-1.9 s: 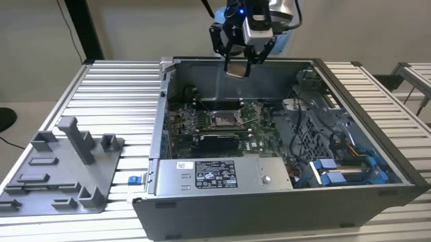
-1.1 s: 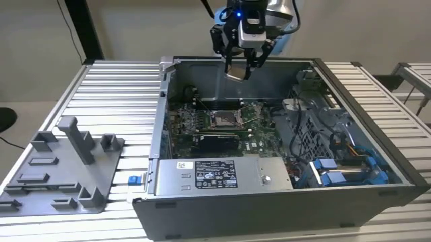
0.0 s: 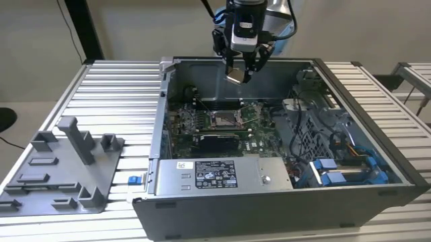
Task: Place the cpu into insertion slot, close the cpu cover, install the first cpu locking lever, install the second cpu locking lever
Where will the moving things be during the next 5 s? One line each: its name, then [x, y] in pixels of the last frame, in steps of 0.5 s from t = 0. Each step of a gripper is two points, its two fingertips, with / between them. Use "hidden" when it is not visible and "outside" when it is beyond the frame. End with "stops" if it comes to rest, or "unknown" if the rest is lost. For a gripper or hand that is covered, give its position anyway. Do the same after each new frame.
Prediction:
square CPU chip: [236, 77] [235, 77] [235, 78] [235, 78] [235, 79] [235, 79] [235, 80] [234, 80] [233, 83] [232, 86] [231, 87]
gripper: [237, 80]/[237, 80] [237, 81]/[237, 81] [237, 81]/[237, 81] [237, 82]/[237, 82] [237, 82]/[237, 82] [237, 82]/[237, 82] [237, 82]/[237, 82] [237, 83]/[237, 83] [236, 86]/[236, 86] [235, 88]/[235, 88] [234, 89]/[234, 89]

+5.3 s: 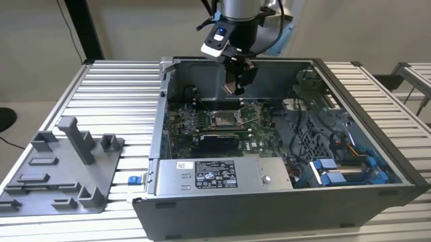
square CPU chip: [231, 88] [231, 89] [230, 91] [230, 93] [230, 94] [230, 95] [229, 96] stops
gripper: [234, 91]/[234, 91] [233, 92]/[233, 92] [233, 94]/[233, 94] [232, 96]/[232, 96] [232, 97]/[232, 97] [231, 97]/[231, 97] [229, 98]/[229, 98] stops

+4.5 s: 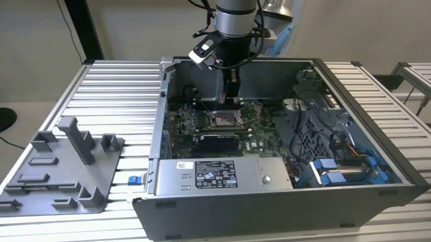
square CPU chip: [228, 97] [227, 97] [226, 98] [225, 100] [225, 102] [224, 105] [224, 107] [224, 109] [224, 110] stops
gripper: [228, 100]/[228, 100] [227, 99]/[227, 99] [227, 100]/[227, 100] [226, 102]/[226, 102] [226, 105]/[226, 105] [226, 107]/[226, 107] [226, 110]/[226, 110] [225, 112]/[225, 112] stops

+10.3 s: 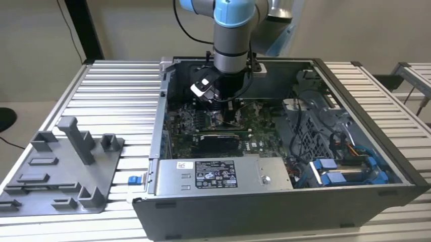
gripper: [225, 122]/[225, 122] [225, 122]/[225, 122] [225, 122]/[225, 122] [225, 122]/[225, 122] [227, 130]/[224, 109] [227, 126]/[224, 106] [228, 120]/[224, 100] [229, 114]/[225, 94] [230, 109]/[226, 89] [229, 107]/[226, 93] [227, 102]/[227, 102]

